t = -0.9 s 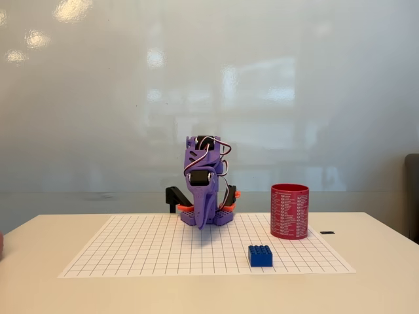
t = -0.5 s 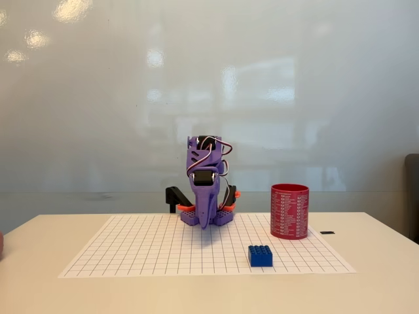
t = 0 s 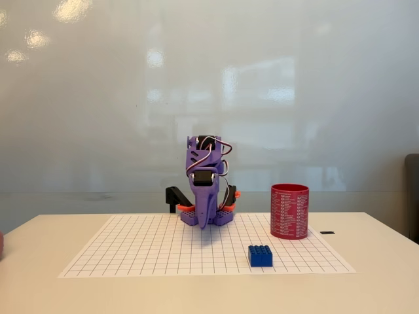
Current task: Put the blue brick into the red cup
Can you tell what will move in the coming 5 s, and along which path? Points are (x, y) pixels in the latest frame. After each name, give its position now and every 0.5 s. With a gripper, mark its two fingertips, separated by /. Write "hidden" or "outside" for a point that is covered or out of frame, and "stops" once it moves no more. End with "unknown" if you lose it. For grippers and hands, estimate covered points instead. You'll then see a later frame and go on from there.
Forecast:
blue brick: (260, 256) (260, 256) (260, 256) (260, 256) (260, 256) (260, 256) (260, 256) (261, 259) (261, 259) (257, 256) (252, 201)
gripper: (203, 229)/(203, 229) (221, 179)/(221, 179) (282, 218)/(282, 218) (274, 222)/(274, 222) (254, 232)/(254, 232) (256, 232)/(282, 246) (257, 244)/(294, 267) (260, 247)/(291, 256) (258, 260)/(278, 274) (257, 261)/(266, 267) (256, 214)/(265, 212)

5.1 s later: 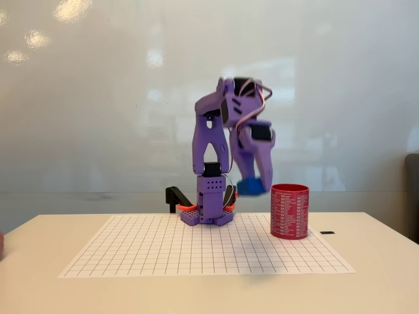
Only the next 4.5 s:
blue brick: (251, 187) (300, 150) (295, 170) hidden hidden hidden hidden hidden hidden hidden
gripper: (257, 193)/(267, 189) (299, 161)/(312, 156) (292, 179)/(305, 176) (292, 178)/(305, 175) (290, 176)/(327, 166) (286, 183)/(292, 182) (299, 187)/(299, 187) (210, 172)/(210, 172) (205, 97)/(205, 97) (227, 171)/(227, 171)

